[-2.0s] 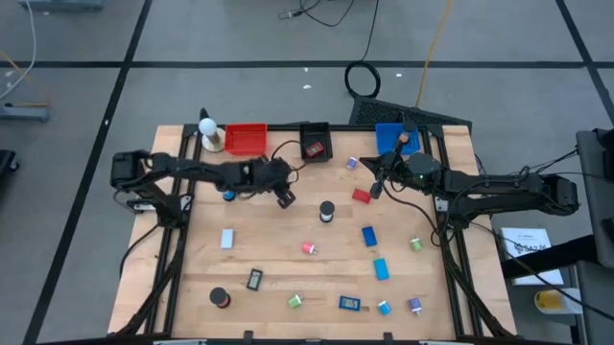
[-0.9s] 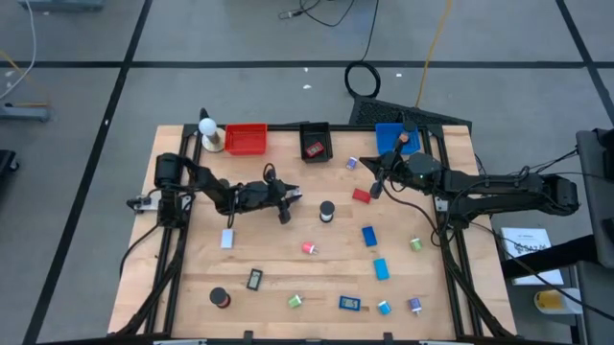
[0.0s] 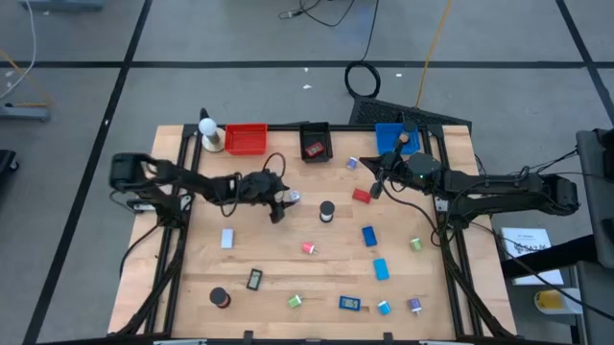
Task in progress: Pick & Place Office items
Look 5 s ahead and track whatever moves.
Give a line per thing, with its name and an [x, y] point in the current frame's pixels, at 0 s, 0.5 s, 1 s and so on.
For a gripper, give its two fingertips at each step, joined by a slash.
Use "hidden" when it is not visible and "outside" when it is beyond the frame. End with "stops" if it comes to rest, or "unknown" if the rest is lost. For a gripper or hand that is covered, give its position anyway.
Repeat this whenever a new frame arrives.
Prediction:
robot's left gripper: [289, 189]/[294, 203] [289, 184]/[294, 199] [294, 186]/[297, 198] [270, 156]/[274, 162] [242, 130]/[248, 132] [243, 130]/[249, 134] [253, 131]/[257, 137] [257, 131]/[260, 137] [258, 130]/[261, 136] [267, 132]/[271, 138] [267, 127]/[272, 132]

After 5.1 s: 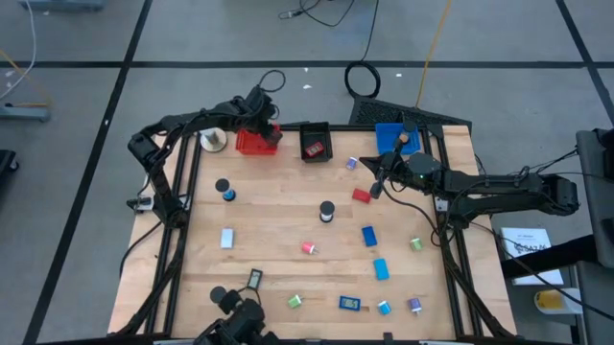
robot's left gripper: [266, 127]/[272, 131] [266, 132]/[272, 135] [265, 133]/[274, 135] [265, 129]/[273, 132] [255, 136]/[260, 140] [263, 139]/[263, 140] [264, 141]/[264, 141] [265, 136]/[266, 136] [278, 140]/[278, 140] [288, 162]/[288, 162] [286, 173]/[286, 173]
robot's right gripper: [360, 158]/[360, 158] [360, 158]/[360, 158] [360, 158]/[360, 158] [360, 158]/[360, 158] [360, 158]/[360, 158] [360, 158]/[360, 158] [360, 158]/[360, 158] [360, 158]/[360, 158] [358, 159]/[358, 159] [348, 163]/[348, 163] [350, 168]/[351, 166]

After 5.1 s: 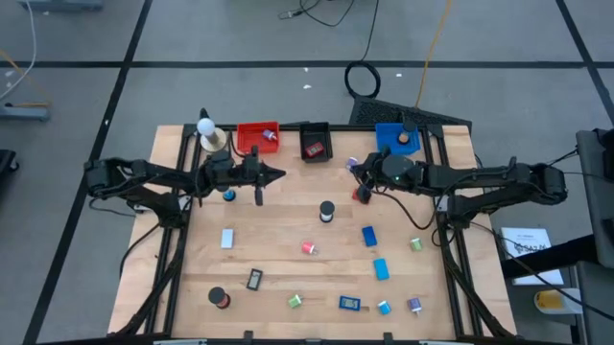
red rectangular ink pad: [362, 196] [362, 196] [362, 196] [362, 196] [362, 196] [362, 196] [362, 196] hidden hidden [344, 148] [324, 133]
robot's right gripper: [350, 170]/[352, 168] [352, 183]/[358, 174] [356, 197]/[363, 184] [355, 199]/[362, 184] [359, 191]/[365, 176] [355, 191]/[362, 177] [356, 196]/[362, 181] [359, 199]/[364, 188] [361, 190]/[362, 189] [343, 156]/[344, 154] [316, 134]/[317, 132]

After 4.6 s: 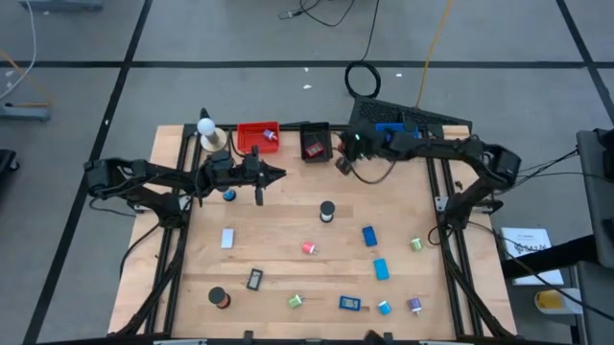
red rectangular ink pad: [344, 148] [319, 129] [317, 132] [316, 133] [316, 130] [315, 132] stops
robot's right gripper: [337, 146]/[338, 144] [315, 134]/[316, 132] [313, 138]/[314, 136] [312, 137]/[313, 133] [313, 131]/[314, 128] [318, 134]/[319, 132] [313, 137]/[314, 134] [314, 132]/[317, 126] [316, 138]/[317, 135] [339, 167]/[339, 167] [343, 190]/[343, 190]

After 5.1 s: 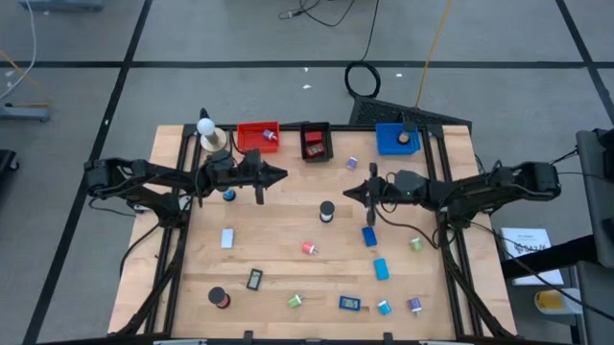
robot's left gripper: [288, 173]/[288, 175] [293, 198]/[293, 198] [274, 207]/[274, 208] [258, 204]/[261, 214] [295, 232]/[293, 250] [311, 239]/[306, 257] [313, 239]/[309, 256] [309, 242]/[308, 250] [279, 200]/[282, 207] [266, 180]/[272, 188] [263, 174]/[272, 186]

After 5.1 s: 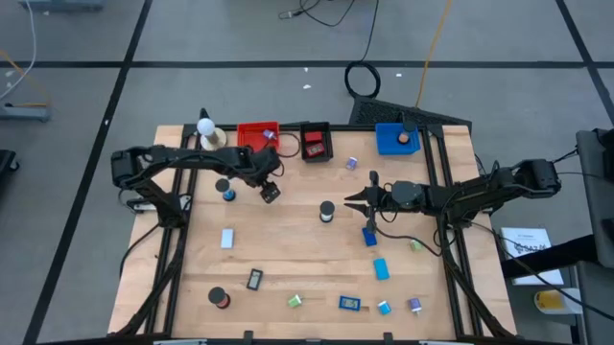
robot's left gripper: [263, 178]/[272, 190] [263, 185]/[267, 191] [266, 138]/[271, 143] [260, 138]/[265, 143] [265, 141]/[270, 146] [265, 138]/[272, 144] [283, 139]/[284, 141] [294, 176]/[294, 178] [290, 203]/[290, 204] [290, 212]/[290, 213] [290, 209]/[290, 210]
robot's right gripper: [344, 203]/[344, 199] [344, 203]/[344, 199] [344, 203]/[344, 199] [344, 204]/[344, 200] [344, 204]/[344, 200] [344, 204]/[344, 200] [344, 203]/[344, 199] [344, 203]/[344, 199] [357, 208]/[357, 208] [381, 229]/[381, 229] [382, 234]/[383, 234]

